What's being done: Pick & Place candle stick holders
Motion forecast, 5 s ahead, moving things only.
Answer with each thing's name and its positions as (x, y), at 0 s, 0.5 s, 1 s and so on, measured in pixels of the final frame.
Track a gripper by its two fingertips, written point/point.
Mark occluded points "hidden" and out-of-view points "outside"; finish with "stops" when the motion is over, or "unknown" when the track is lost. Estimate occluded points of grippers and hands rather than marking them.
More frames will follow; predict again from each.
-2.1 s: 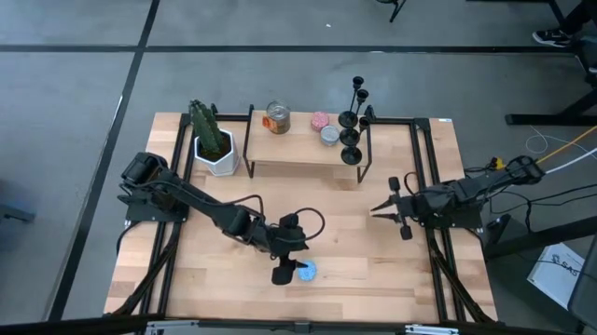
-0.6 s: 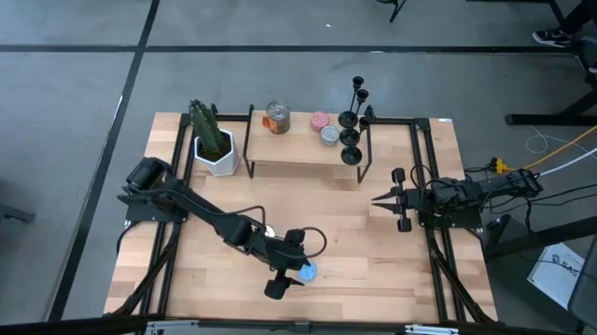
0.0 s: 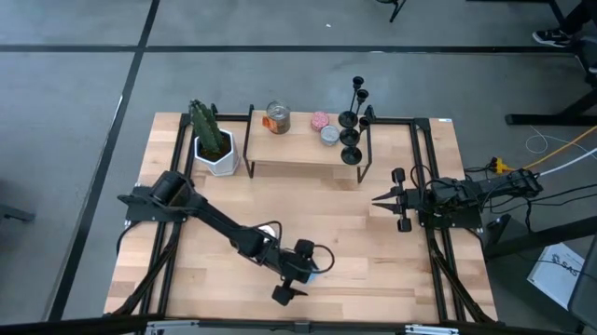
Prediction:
round blue candle tin: (307, 271) (307, 271) (307, 271) (307, 272) (309, 268) (312, 256) (319, 234) (325, 212) (322, 186) (317, 163) (315, 150)
robot's left gripper: (318, 271)/(307, 294) (318, 264)/(309, 288) (314, 260)/(306, 283) (317, 265)/(308, 287) (316, 264)/(311, 282) (320, 252)/(318, 269) (331, 227)/(332, 244) (337, 204)/(337, 223) (325, 174)/(328, 192) (320, 158)/(326, 175) (314, 136)/(325, 149)

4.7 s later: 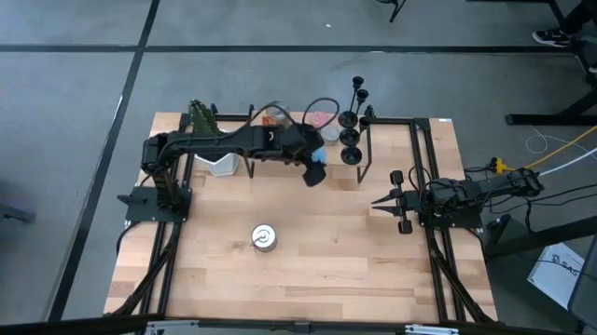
round blue candle tin: (315, 154) (314, 148) (313, 141) (312, 137) (311, 136) hidden (310, 134) hidden (310, 134) stops
robot's left gripper: (318, 150)/(326, 166) (314, 137)/(325, 150) (312, 134)/(323, 147) (311, 135)/(322, 149) (309, 131)/(322, 146) (306, 139)/(317, 156) (310, 151)/(311, 151) (315, 144)/(315, 144) (308, 200)/(308, 201) (294, 242)/(296, 251) (273, 243)/(278, 261)

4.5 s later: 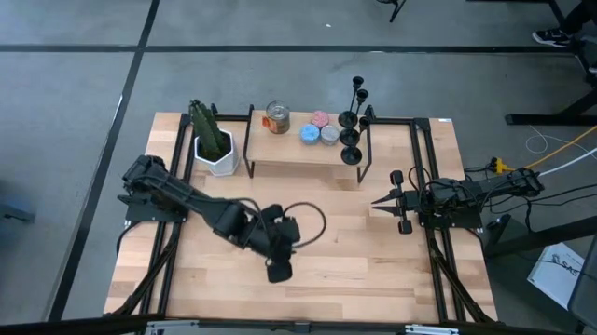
glass candle jar with silver lid: hidden hidden hidden (264, 238) (263, 237) (262, 235) (262, 234) (264, 232) (271, 225) (284, 207) (288, 180)
robot's left gripper: (294, 242)/(296, 251) (273, 243)/(278, 261) (273, 247)/(277, 263) (268, 241)/(273, 258) (262, 237)/(268, 253) (265, 242)/(266, 246) (267, 242)/(267, 242) (270, 240)/(270, 240) (279, 233)/(279, 233) (291, 217)/(291, 217) (299, 191)/(299, 191)

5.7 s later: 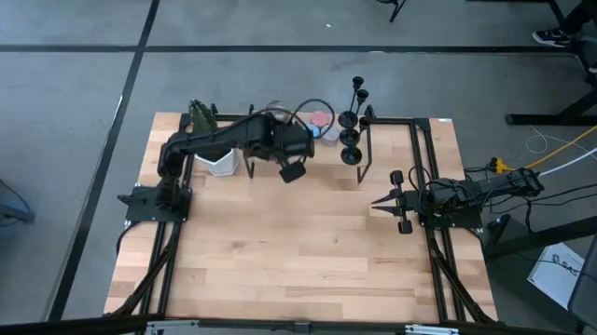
robot's left gripper: (285, 149)/(285, 149) (283, 142)/(283, 142) (283, 143)/(283, 143) (285, 139)/(285, 139) (285, 138)/(285, 138) (283, 135)/(286, 138) (291, 128)/(293, 133) (335, 196)/(335, 201) (322, 225)/(322, 229) (268, 211)/(268, 214) (247, 200)/(246, 202)

